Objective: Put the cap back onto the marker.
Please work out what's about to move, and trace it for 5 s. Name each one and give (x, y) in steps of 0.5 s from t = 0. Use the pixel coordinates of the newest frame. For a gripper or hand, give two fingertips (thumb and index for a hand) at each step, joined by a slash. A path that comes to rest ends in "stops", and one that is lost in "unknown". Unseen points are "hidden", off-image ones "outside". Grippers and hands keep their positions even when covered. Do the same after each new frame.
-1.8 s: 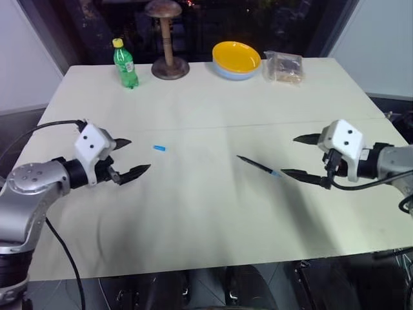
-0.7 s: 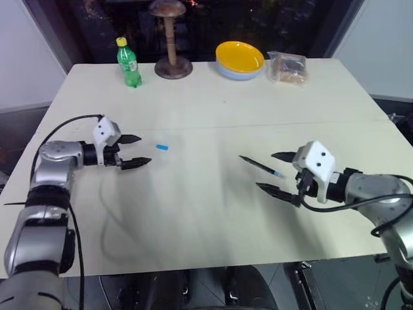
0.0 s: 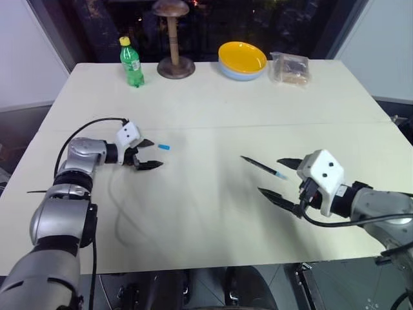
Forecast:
blue marker cap: (164, 147) (164, 147) (168, 150) (171, 152) (171, 152) (171, 152) (172, 153) (173, 153) (187, 148) (177, 157) (171, 159)
left gripper: (155, 143)/(164, 163) (157, 144)/(166, 164) (163, 149)/(168, 159) (167, 152)/(168, 156) (169, 150)/(172, 157) (171, 148)/(175, 157) (174, 149)/(177, 157) (177, 152)/(177, 155) (191, 147)/(192, 151) (181, 155)/(181, 159) (176, 157)/(176, 161)
right gripper: (276, 161)/(257, 187) (280, 162)/(259, 189) (282, 161)/(260, 187) (283, 158)/(261, 183) (283, 156)/(260, 182) (282, 155)/(260, 182) (282, 154)/(259, 181) (280, 155)/(258, 181) (284, 155)/(265, 175) (263, 152)/(250, 172) (259, 154)/(248, 172)

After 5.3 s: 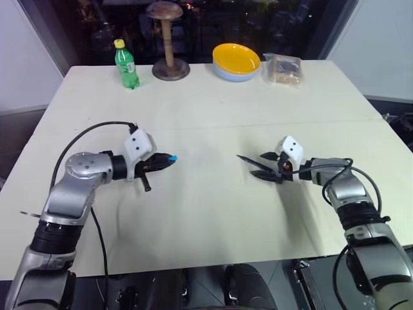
blue marker cap: (170, 158) (168, 161) (177, 152) (185, 157) (188, 156) (190, 158) stops
black marker with light blue end: (260, 167) (260, 163) (253, 162) (237, 157) (230, 160) (225, 159) (226, 159) (225, 159) (222, 160) (220, 161) (218, 161)
left gripper: (175, 156)/(176, 161) (172, 159)/(173, 164) (182, 150)/(182, 155) (189, 155)/(190, 160) (192, 154)/(192, 159) (195, 155)/(196, 160) (195, 155)/(196, 161) stops
right gripper: (259, 156)/(249, 172) (255, 160)/(253, 164) (247, 159)/(246, 163) (232, 154)/(232, 159) (225, 156)/(225, 161) (221, 156)/(221, 161) (222, 156)/(222, 161) (222, 156)/(221, 162) (219, 157)/(219, 162) (218, 158)/(217, 163) (215, 158)/(215, 163)

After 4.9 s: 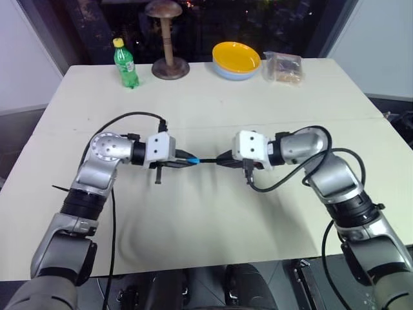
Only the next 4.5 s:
blue marker cap: (192, 160) (190, 161) (188, 158) (188, 160) (184, 164) (243, 152) (287, 154) (292, 157) (296, 160) (301, 163)
black marker with light blue end: (219, 161) (215, 160) (213, 158) (212, 159) (210, 161) (263, 159) (303, 169) (306, 175) (308, 181) (311, 185)
left gripper: (196, 158)/(197, 163) (194, 158)/(194, 164) (193, 155)/(194, 161) (192, 157)/(193, 163) (191, 158)/(192, 185) (181, 149)/(191, 171) (178, 144)/(191, 165) (184, 145)/(196, 167) (191, 146)/(201, 169) (203, 147)/(209, 170)
right gripper: (216, 158)/(216, 163) (211, 158)/(211, 163) (210, 155)/(210, 161) (209, 156)/(209, 162) (206, 160)/(206, 165) (260, 155)/(259, 160) (302, 163)/(298, 168) (311, 160)/(298, 169) (320, 156)/(298, 171) (338, 154)/(310, 172)
human hand: outside outside outside outside outside outside (386, 124)/(367, 128) (377, 124)/(362, 130) (368, 123)/(357, 132) (360, 123)/(350, 133)

